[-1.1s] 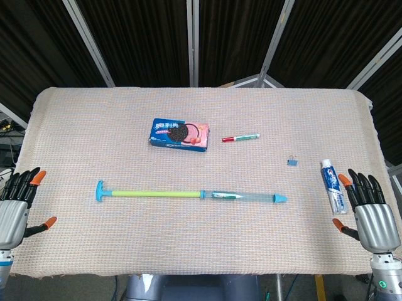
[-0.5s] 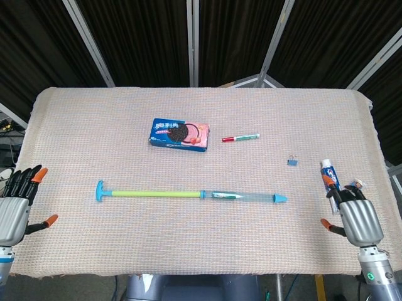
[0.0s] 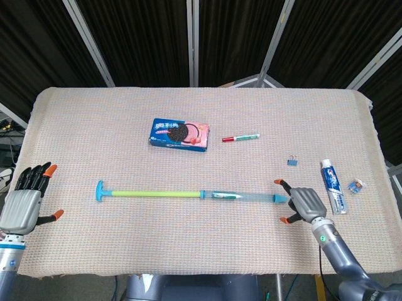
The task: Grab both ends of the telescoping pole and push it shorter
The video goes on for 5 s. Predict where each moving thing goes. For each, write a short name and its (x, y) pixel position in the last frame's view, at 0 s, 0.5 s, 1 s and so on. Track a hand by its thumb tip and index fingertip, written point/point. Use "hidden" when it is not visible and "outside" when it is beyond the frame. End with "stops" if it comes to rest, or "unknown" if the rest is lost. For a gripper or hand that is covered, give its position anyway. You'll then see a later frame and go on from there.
left robot hand: (63, 211)/(56, 166) (63, 212)/(57, 167) (64, 212)/(58, 167) (64, 213)/(59, 168) (64, 213)/(60, 169) (66, 212)/(63, 168) (87, 203)/(91, 180) (104, 203)/(106, 189) (109, 200)/(111, 191) (109, 199)/(111, 190) (108, 197)/(109, 189)
right robot hand: (281, 219)/(275, 181) (257, 211)/(252, 184) (251, 206)/(248, 185) (253, 203)/(252, 188) (255, 202)/(253, 191) (255, 202)/(254, 192) (254, 204)/(252, 193) (253, 204)/(252, 194) (256, 203)/(254, 192) (257, 201)/(255, 191) (257, 199)/(257, 190)

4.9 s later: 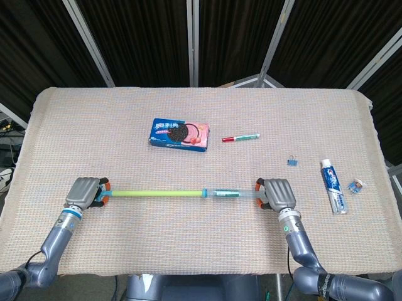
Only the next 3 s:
green and clear telescoping pole with blue handle: (192, 193) (193, 193) (198, 192) (203, 192) (205, 193) (205, 193) (202, 195)
left robot hand: (107, 197)/(108, 189) (111, 195)/(112, 187) (128, 194)/(129, 187) (143, 195)/(145, 187) (152, 196)/(153, 188) (153, 196)/(155, 188) (140, 189)/(144, 165)
right robot hand: (258, 199)/(257, 190) (257, 199)/(256, 189) (249, 198)/(248, 188) (244, 199)/(241, 189) (239, 199)/(237, 190) (237, 200)/(236, 190) (248, 203)/(242, 171)

